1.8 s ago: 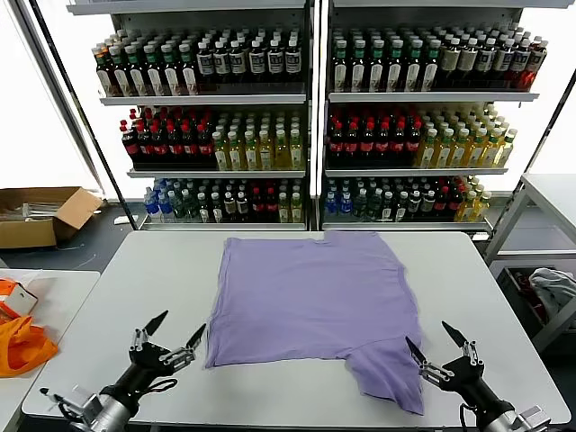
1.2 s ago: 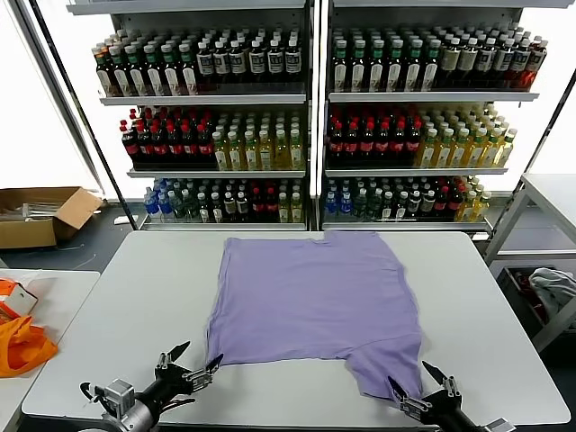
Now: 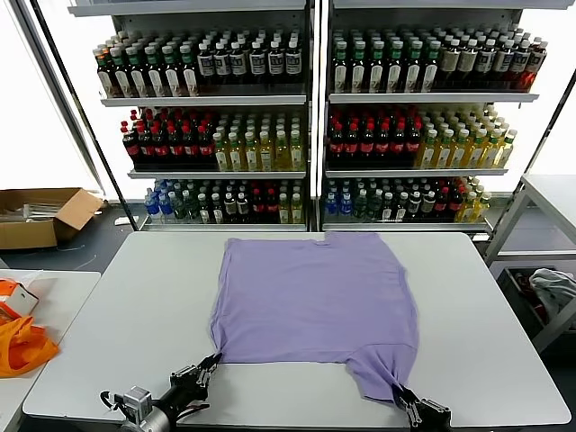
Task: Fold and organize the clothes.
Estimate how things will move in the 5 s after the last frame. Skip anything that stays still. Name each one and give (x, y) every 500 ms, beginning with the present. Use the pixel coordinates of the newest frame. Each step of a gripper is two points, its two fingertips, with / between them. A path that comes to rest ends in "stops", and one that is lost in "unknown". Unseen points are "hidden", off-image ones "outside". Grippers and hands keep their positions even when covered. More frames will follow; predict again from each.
purple T-shirt: (320, 306) (316, 316) (312, 326) (311, 312) (312, 300) (311, 299) (311, 299) (311, 299) (311, 300) (308, 313) (310, 329)
robot's left gripper: (217, 361)/(219, 362) (209, 361)/(210, 362) (196, 377)/(198, 377) (201, 343)/(203, 344) (211, 311)/(213, 312) (203, 297)/(216, 301) (199, 324)/(228, 331) (202, 330)/(226, 334) (209, 334)/(216, 335) (196, 346)/(197, 346) (169, 367)/(182, 369)
robot's right gripper: (397, 387)/(394, 388) (401, 399)/(398, 400) (401, 397)/(398, 398) (407, 333)/(405, 334) (394, 296)/(391, 297) (397, 291)/(376, 297) (425, 322)/(391, 329) (415, 337)/(398, 339) (407, 339)/(405, 339) (418, 361)/(415, 362) (441, 361)/(423, 366)

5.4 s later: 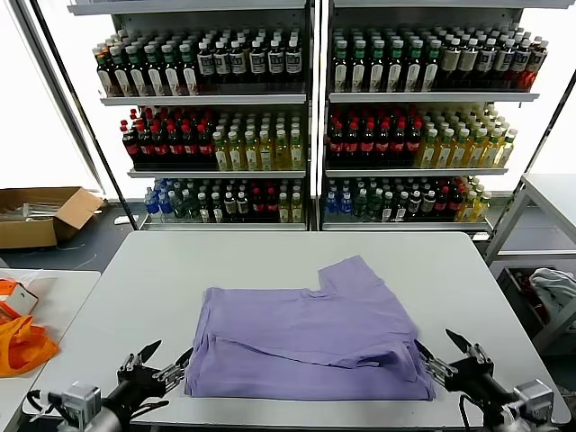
purple T-shirt: (312, 341) (312, 341) (312, 341) (312, 341) (312, 341) (312, 341) (311, 339) (308, 340) (309, 353) (308, 359) (308, 359)
robot's left gripper: (160, 341)/(191, 348) (189, 304)/(218, 316) (205, 277)/(230, 287) (204, 284)/(228, 293) (212, 299)/(230, 306) (223, 300)/(226, 301) (219, 287)/(221, 287) (215, 280)/(216, 280) (214, 312)/(215, 313) (204, 331)/(212, 336) (178, 327)/(208, 334)
robot's right gripper: (440, 318)/(406, 329) (402, 272)/(373, 284) (383, 262)/(358, 271) (371, 263)/(347, 270) (360, 265)/(345, 270) (351, 269)/(349, 269) (355, 258)/(353, 259) (371, 260)/(369, 261) (387, 310)/(385, 310) (413, 316)/(401, 319) (452, 298)/(416, 307)

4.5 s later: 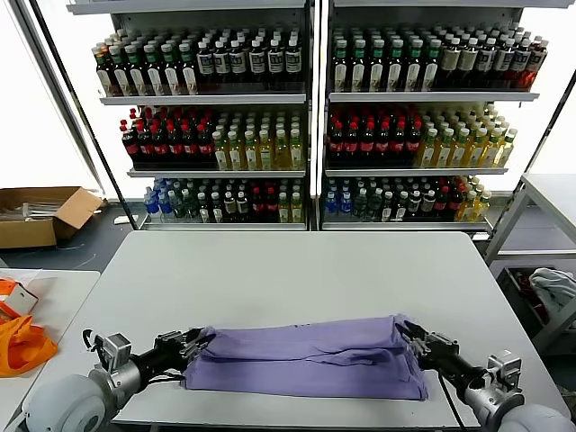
purple T-shirt: (308, 359) (308, 359) (306, 359) (302, 359) (298, 359) (269, 351) (240, 344) (235, 344) (245, 348) stops
robot's left gripper: (204, 331)/(212, 336) (178, 327)/(208, 334) (173, 349)/(209, 348) (190, 363)/(210, 361) (188, 357)/(190, 356) (114, 323)/(117, 322) (130, 283)/(133, 283) (199, 292)/(202, 292) (249, 312)/(251, 312) (265, 323)/(277, 324) (222, 307)/(253, 309)
robot's right gripper: (413, 316)/(401, 319) (452, 298)/(416, 307) (466, 310)/(426, 319) (461, 311)/(421, 320) (458, 309)/(419, 317) (456, 310)/(416, 320) (450, 318)/(411, 328) (437, 320)/(398, 332) (432, 326)/(393, 338) (423, 325)/(384, 338) (419, 322)/(380, 334)

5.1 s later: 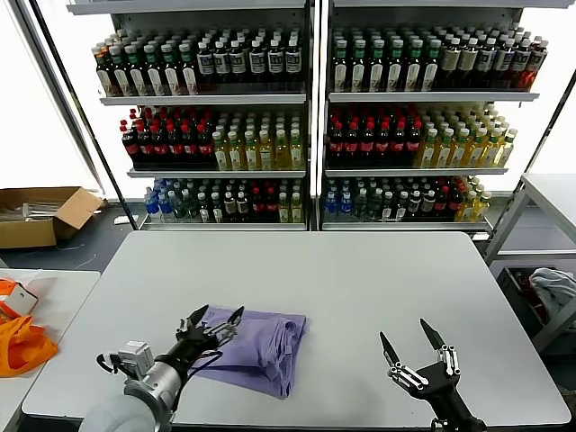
purple T-shirt: (247, 349) (247, 349) (247, 349) (234, 343) (138, 322) (140, 315) (172, 312) (216, 319) (247, 326) stops
robot's left gripper: (208, 308)/(241, 309) (182, 330)/(215, 330) (191, 336)/(210, 336) (195, 331)/(197, 331) (87, 304)/(90, 304) (63, 276)/(67, 275) (174, 290)/(176, 290) (262, 300)/(268, 298) (265, 292)/(285, 287) (228, 285)/(251, 279) (213, 280)/(237, 273)
robot's right gripper: (419, 323)/(380, 335) (422, 326)/(383, 338) (419, 328)/(381, 340) (415, 325)/(377, 338) (406, 323)/(369, 337) (408, 327)/(371, 341) (410, 328)/(373, 343) (409, 328)/(372, 341) (372, 330)/(339, 332) (316, 331)/(289, 331) (299, 333)/(290, 334)

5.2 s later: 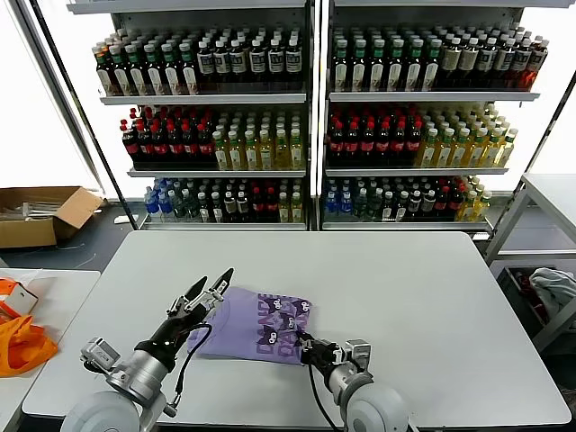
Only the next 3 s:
purple T-shirt: (249, 326) (314, 326) (322, 326) stops
robot's left gripper: (206, 279)/(230, 272) (199, 279)/(223, 270) (197, 279)/(221, 270) (195, 281)/(218, 271) (198, 281)/(222, 271) (187, 275)/(212, 267) (156, 264)/(187, 261)
robot's right gripper: (301, 333)/(298, 333) (365, 327)/(362, 327) (393, 300)/(370, 306) (337, 297)/(304, 308) (325, 301)/(295, 316) (346, 271)/(312, 284) (433, 264)/(394, 270)

